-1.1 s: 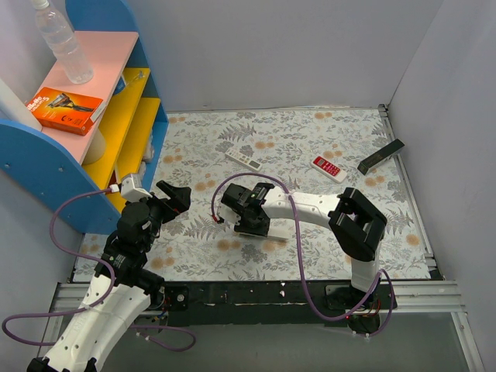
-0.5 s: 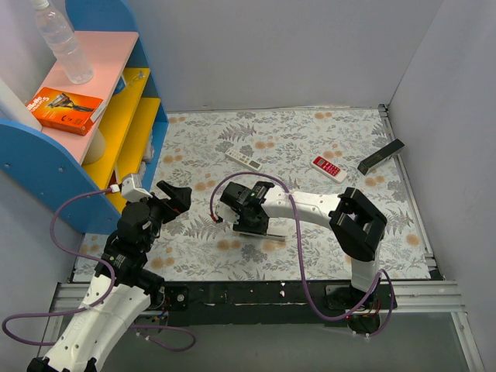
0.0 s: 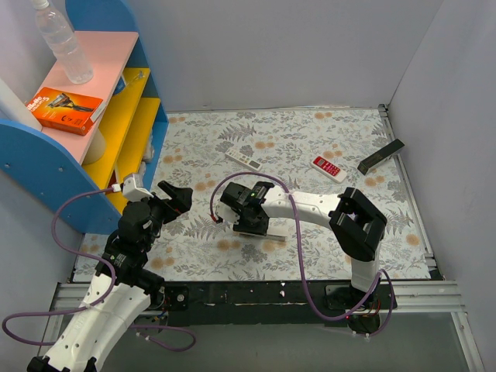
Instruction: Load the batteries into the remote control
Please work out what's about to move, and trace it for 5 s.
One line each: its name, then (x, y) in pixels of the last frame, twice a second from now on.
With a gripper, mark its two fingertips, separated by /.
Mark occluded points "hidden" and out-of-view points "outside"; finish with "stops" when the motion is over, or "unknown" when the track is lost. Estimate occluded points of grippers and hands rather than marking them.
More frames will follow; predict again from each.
robot's left gripper: (168, 199)/(190, 188) (169, 200)/(191, 189) (170, 200)/(192, 189) (186, 206)/(208, 196) (219, 224)/(239, 221) (234, 229)/(249, 228) (240, 231)/(252, 231) (242, 231)/(251, 231) (241, 231)/(251, 231) (239, 227)/(251, 226) (242, 226)/(251, 226)
robot's right gripper: (262, 233)/(263, 225) (264, 234)/(265, 227) (263, 237)/(265, 223) (267, 222)/(276, 207) (285, 232)/(298, 229) (285, 232)/(296, 231) (286, 233)/(294, 233) stops

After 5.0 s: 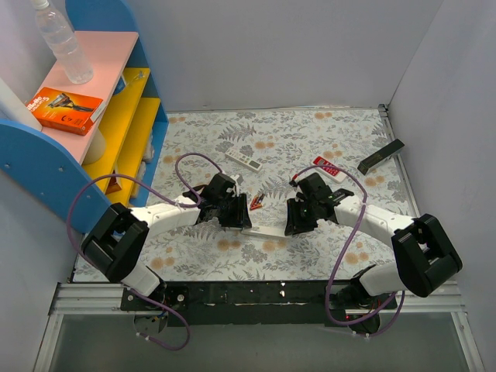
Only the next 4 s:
robot's left gripper: (242, 226)/(251, 226) (242, 228)/(249, 228) (241, 229)/(248, 229) (243, 229)/(248, 229) (244, 230)/(248, 230) (242, 229)/(251, 229) (207, 174)/(233, 170) (135, 153)/(160, 142) (127, 155)/(154, 143)
robot's right gripper: (286, 232)/(291, 232) (285, 230)/(291, 230) (287, 232)/(290, 232) (288, 232)/(289, 232) (286, 231)/(288, 231) (283, 218)/(294, 217) (325, 163)/(350, 162) (366, 151)/(395, 156) (364, 152)/(393, 157)

